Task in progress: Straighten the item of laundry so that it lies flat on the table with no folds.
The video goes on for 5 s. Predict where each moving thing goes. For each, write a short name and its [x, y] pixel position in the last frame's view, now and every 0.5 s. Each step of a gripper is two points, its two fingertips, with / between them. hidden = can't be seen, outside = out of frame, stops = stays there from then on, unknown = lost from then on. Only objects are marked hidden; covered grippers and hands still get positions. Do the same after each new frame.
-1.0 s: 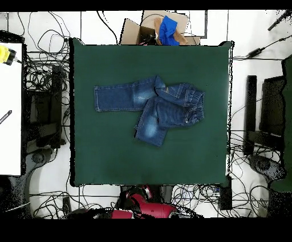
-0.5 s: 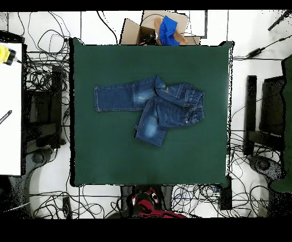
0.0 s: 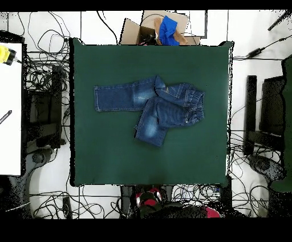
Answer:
gripper: [142, 188]/[150, 186] [137, 180]/[145, 177] [134, 166]/[142, 162] [133, 159]/[141, 154] [134, 154]/[141, 149] [138, 161]/[145, 157] [139, 159]/[146, 155] [141, 157]/[148, 153] [148, 157]/[154, 151] [146, 148]/[153, 143] [139, 149]/[145, 143]

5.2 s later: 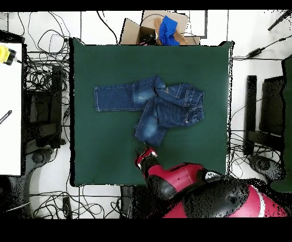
gripper: [135, 149]/[141, 144] [134, 148]/[139, 143] [133, 148]/[139, 142] [136, 144]/[142, 138] [139, 134]/[144, 127] [142, 128]/[148, 121] [143, 126]/[149, 120] [145, 127]/[151, 121] [145, 127]/[151, 121] [145, 127]/[148, 123] [146, 126]/[146, 126]

